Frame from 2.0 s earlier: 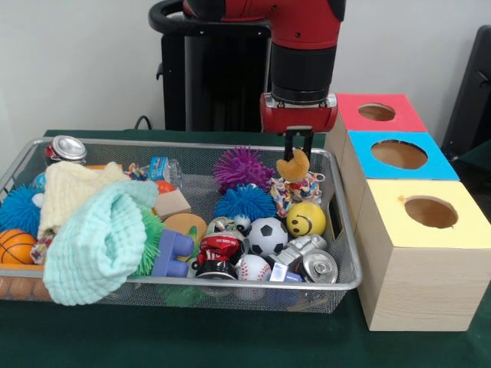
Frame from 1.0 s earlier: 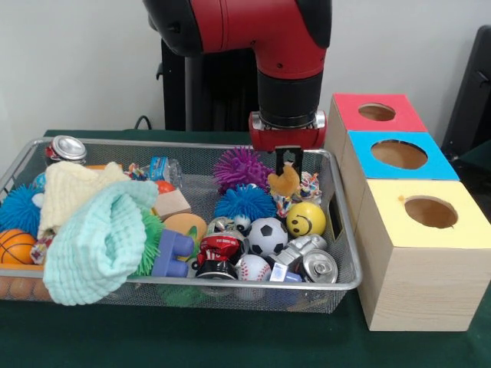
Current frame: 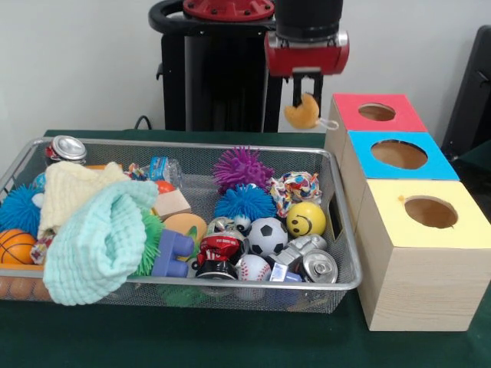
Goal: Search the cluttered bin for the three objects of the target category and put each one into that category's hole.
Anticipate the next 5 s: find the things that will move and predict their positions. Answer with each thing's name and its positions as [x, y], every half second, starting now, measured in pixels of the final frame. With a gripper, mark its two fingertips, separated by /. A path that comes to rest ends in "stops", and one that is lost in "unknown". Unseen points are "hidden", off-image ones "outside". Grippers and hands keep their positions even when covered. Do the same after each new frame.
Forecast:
orange crescent plush toy: [302, 113] [298, 56] [312, 40] [341, 42] [355, 51] [357, 64] [361, 64] [367, 65] [369, 77] [370, 85] [370, 86]
gripper: [304, 117]/[301, 117] [300, 62]/[298, 62] [312, 43]/[310, 43] [341, 44]/[339, 44] [354, 54]/[352, 54] [356, 67]/[354, 67] [359, 66]/[357, 66] [364, 68]/[363, 68] [366, 80]/[364, 80] [367, 92]/[365, 92] [366, 92]/[364, 92]

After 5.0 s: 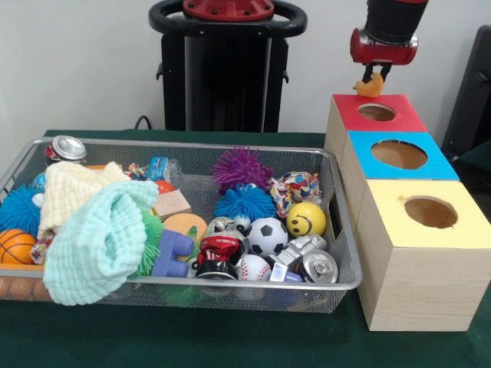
orange crescent plush toy: [370, 86] [371, 86] [374, 82] [388, 81] [395, 82] [390, 88] [383, 94] [378, 97] [377, 106] [377, 112] [376, 112]
gripper: [366, 92]/[364, 92] [367, 90]/[365, 90] [372, 85]/[371, 85] [385, 85]/[383, 85] [391, 87]/[389, 87] [386, 93]/[385, 93] [378, 99]/[376, 98] [374, 102]/[372, 101] [373, 112]/[371, 112] [373, 117]/[371, 117] [373, 116]/[371, 116]

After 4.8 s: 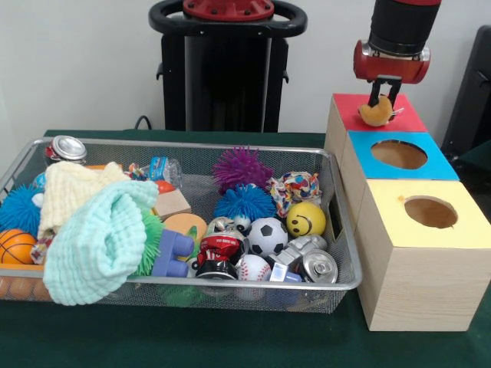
gripper: [373, 117]/[371, 116] [374, 116]/[372, 116] [373, 116]/[372, 116] [373, 115]/[371, 115] [381, 117]/[356, 116] [381, 117]/[356, 116] [366, 116]/[364, 116] [366, 116]/[364, 116] [372, 111]/[370, 111] stops

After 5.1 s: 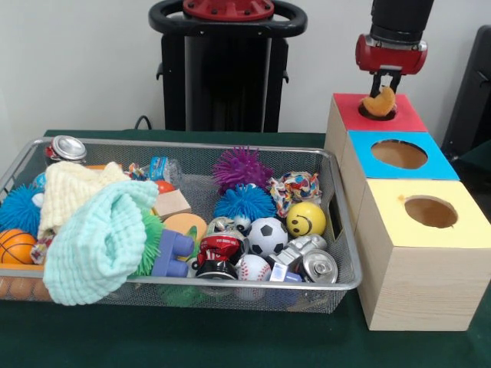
orange crescent plush toy: [379, 103] [374, 106] [371, 109] [371, 109] [370, 121] hidden hidden hidden hidden hidden hidden
gripper: [375, 109]/[373, 109] [372, 112]/[369, 111] [366, 117]/[363, 117] [366, 117]/[364, 117] [365, 124]/[363, 123] [361, 144]/[359, 144] [362, 144]/[359, 144] [373, 146]/[355, 145] [373, 146]/[355, 145] [365, 146]/[361, 146] [364, 146]/[362, 146]

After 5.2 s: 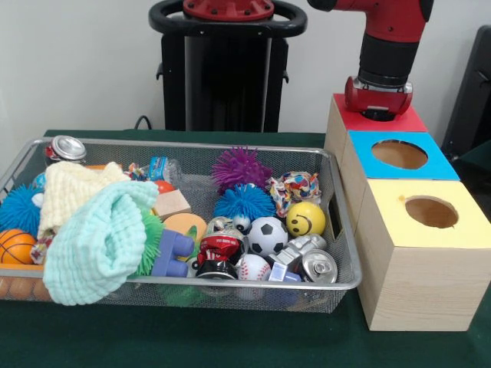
orange crescent plush toy: hidden hidden hidden [372, 129] [372, 129] [372, 129] [372, 129] [372, 129] [372, 129] [372, 124] [372, 117]
gripper: [364, 146]/[362, 146] [364, 146]/[362, 145] [365, 143]/[362, 143] [367, 138]/[364, 138] [367, 138]/[364, 138] [366, 137]/[363, 137] [374, 138]/[355, 136] [374, 138]/[355, 136] [365, 137]/[363, 136] [364, 134]/[362, 134] [365, 122]/[363, 122]

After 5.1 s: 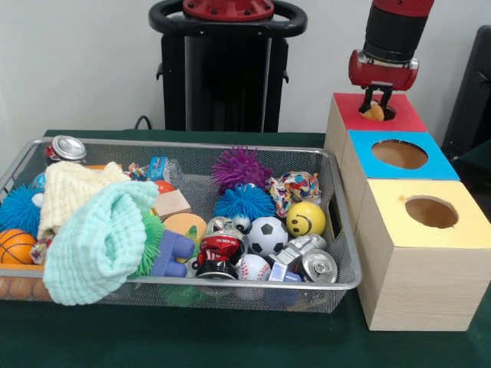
gripper: [366, 122]/[364, 121] [376, 122]/[358, 120] [376, 122]/[358, 120] [376, 122]/[358, 120] [369, 120]/[367, 120] [372, 118]/[370, 118] [372, 117]/[370, 117] [382, 118]/[360, 116] [379, 118]/[362, 116] [372, 116]/[371, 116] [372, 110]/[370, 110]

